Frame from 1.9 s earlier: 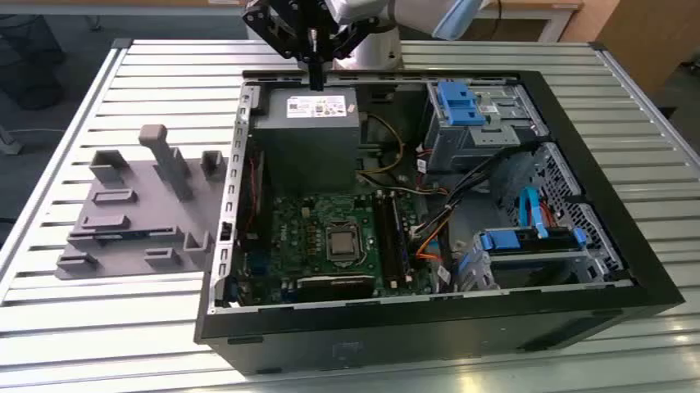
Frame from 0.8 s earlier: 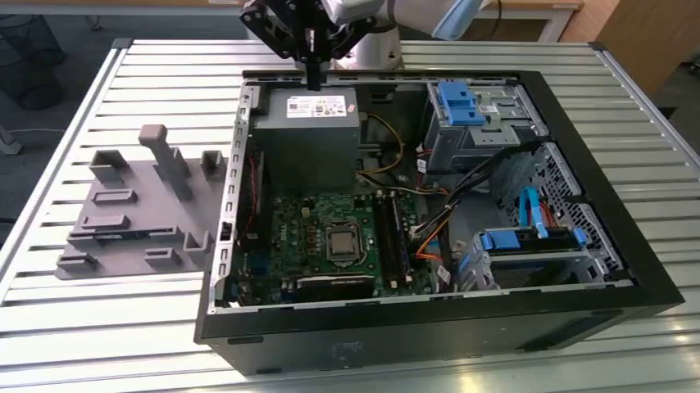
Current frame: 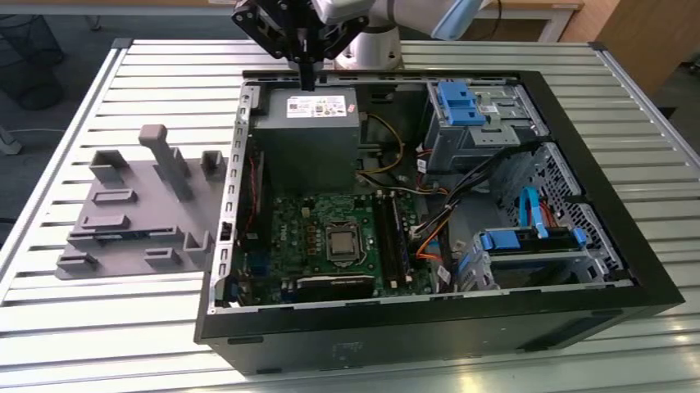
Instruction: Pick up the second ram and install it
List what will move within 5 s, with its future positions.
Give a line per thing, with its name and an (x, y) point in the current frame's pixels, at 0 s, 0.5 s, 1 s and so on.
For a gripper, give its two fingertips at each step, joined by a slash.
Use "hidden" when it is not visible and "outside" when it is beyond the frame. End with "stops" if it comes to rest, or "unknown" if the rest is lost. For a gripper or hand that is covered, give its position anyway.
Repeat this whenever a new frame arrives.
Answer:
gripper: (310, 90)/(309, 90) (306, 90)/(305, 90) (301, 91)/(301, 91) (298, 91)/(297, 91) (294, 91)/(293, 91) (290, 91)/(289, 91) (286, 91)/(285, 91) (280, 91)/(279, 91) (273, 92)/(272, 92) (264, 92)/(264, 92) (255, 92)/(254, 92)

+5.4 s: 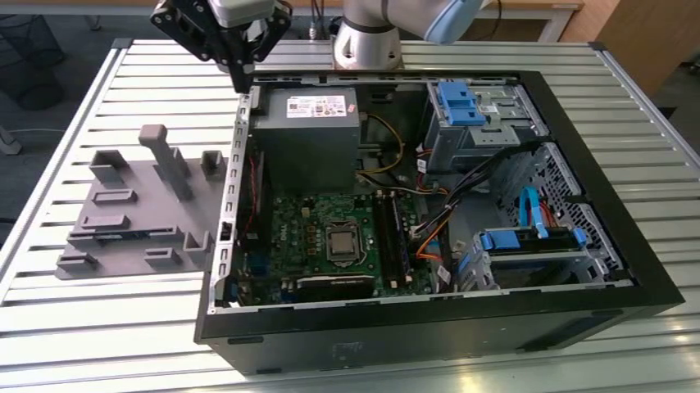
gripper: (246, 93)/(246, 93) (241, 96)/(240, 96) (236, 103)/(236, 103) (226, 105)/(225, 105) (213, 109)/(212, 108) (199, 112)/(199, 112) (182, 114)/(181, 114) (165, 119)/(164, 119) (149, 125)/(148, 125) (129, 131)/(128, 131) (108, 136)/(107, 136)

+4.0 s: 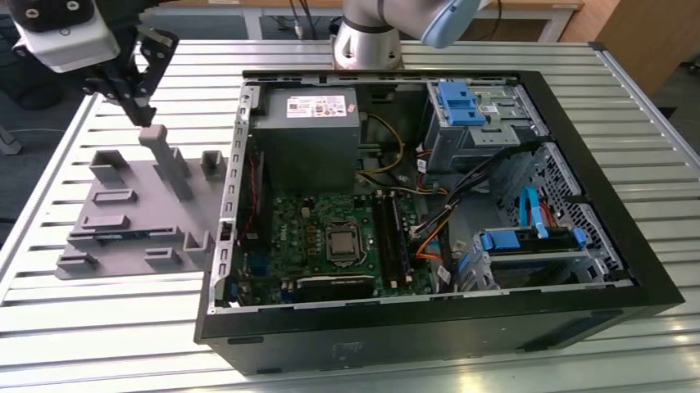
gripper: (149, 125)/(148, 125) (129, 131)/(128, 131) (108, 136)/(107, 136) (86, 141)/(85, 141) (77, 142)/(76, 142) stops

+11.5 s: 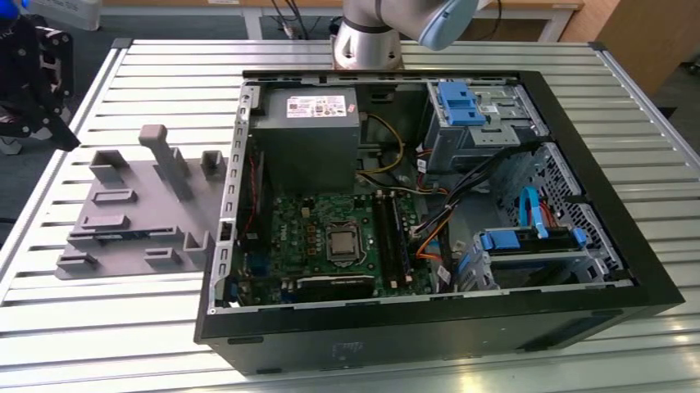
gripper: (72, 150)/(72, 151) (73, 151)/(72, 151) (73, 152)/(72, 152) (72, 152)/(71, 153) (71, 149)/(68, 153) (72, 145)/(62, 162) (74, 149)/(64, 168) (78, 154)/(69, 173) (82, 160)/(74, 178) (87, 165)/(79, 183) (90, 170)/(83, 188)

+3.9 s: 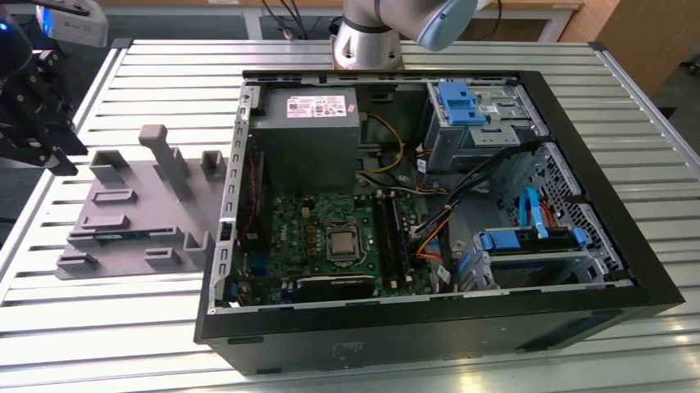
gripper: (81, 158)/(73, 177) (86, 164)/(78, 182) (89, 169)/(82, 187) (92, 175)/(85, 193) (95, 180)/(87, 198) (98, 183)/(90, 201) (100, 182)/(90, 205) (103, 187)/(94, 209) (106, 191)/(97, 214) (110, 196)/(101, 218) (113, 200)/(105, 222)

